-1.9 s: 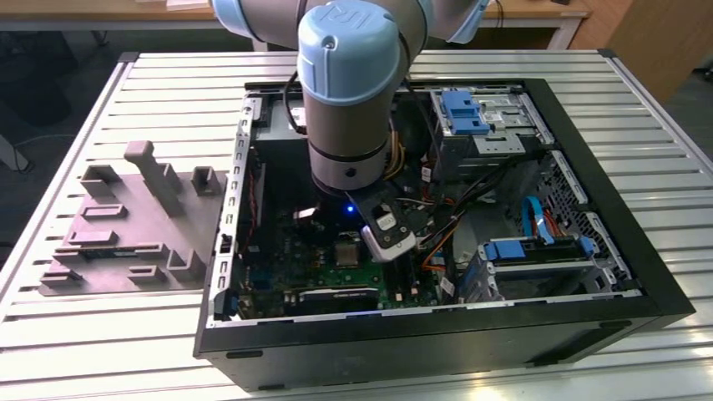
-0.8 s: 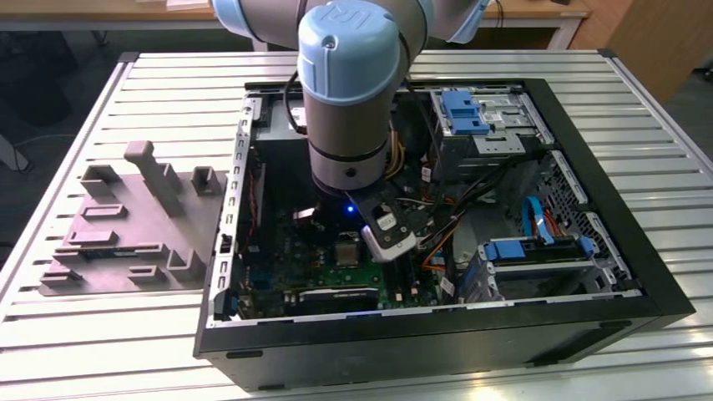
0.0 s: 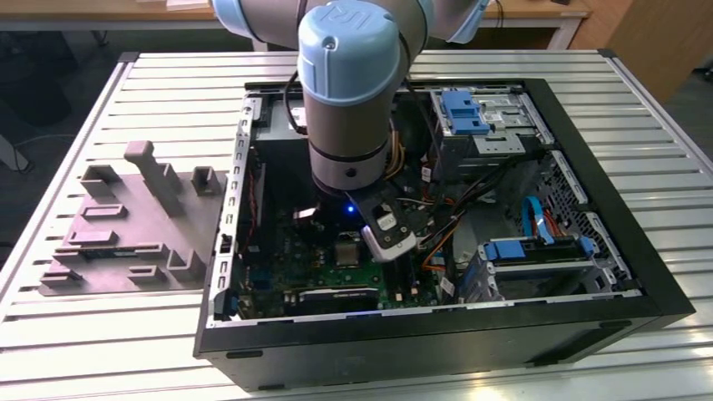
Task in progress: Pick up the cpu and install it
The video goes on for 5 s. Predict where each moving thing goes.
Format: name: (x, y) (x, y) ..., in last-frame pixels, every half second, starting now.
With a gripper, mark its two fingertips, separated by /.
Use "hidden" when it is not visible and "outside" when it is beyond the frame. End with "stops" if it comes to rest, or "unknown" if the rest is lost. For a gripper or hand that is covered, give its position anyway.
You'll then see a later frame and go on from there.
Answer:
gripper: (370, 258)/(340, 261) (370, 257)/(339, 260) (370, 257)/(339, 259) (366, 254)/(343, 256) (360, 253)/(349, 254) (355, 253)/(354, 253) (355, 253)/(354, 253) (355, 253)/(354, 253) (355, 253)/(354, 253) (355, 250)/(354, 250) (355, 245)/(354, 245)

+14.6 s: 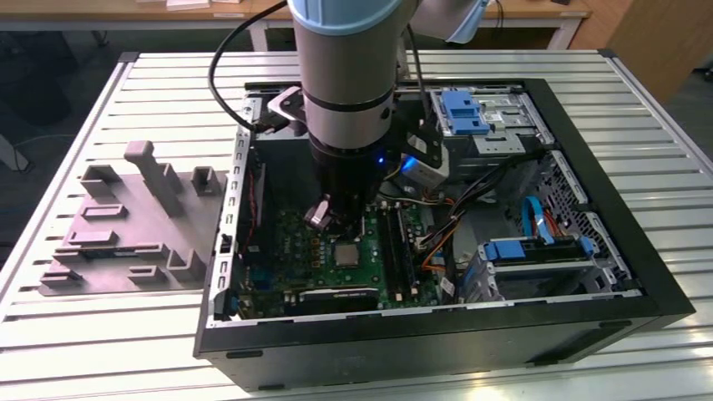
gripper: (356, 237)/(356, 237) (356, 233)/(356, 233) (354, 225)/(354, 225) (352, 223)/(352, 223) stops

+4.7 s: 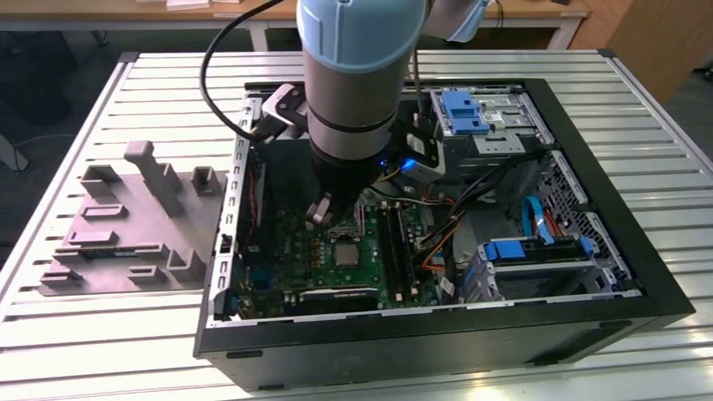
gripper: (348, 218)/(348, 219) (349, 219)/(348, 219) (350, 219)/(349, 220) (350, 219)/(349, 220) (350, 219)/(349, 220) (354, 219)/(354, 220) (363, 217)/(363, 218) (364, 216)/(363, 216) (364, 217)/(363, 217) (367, 214)/(367, 214) (368, 210)/(368, 210)

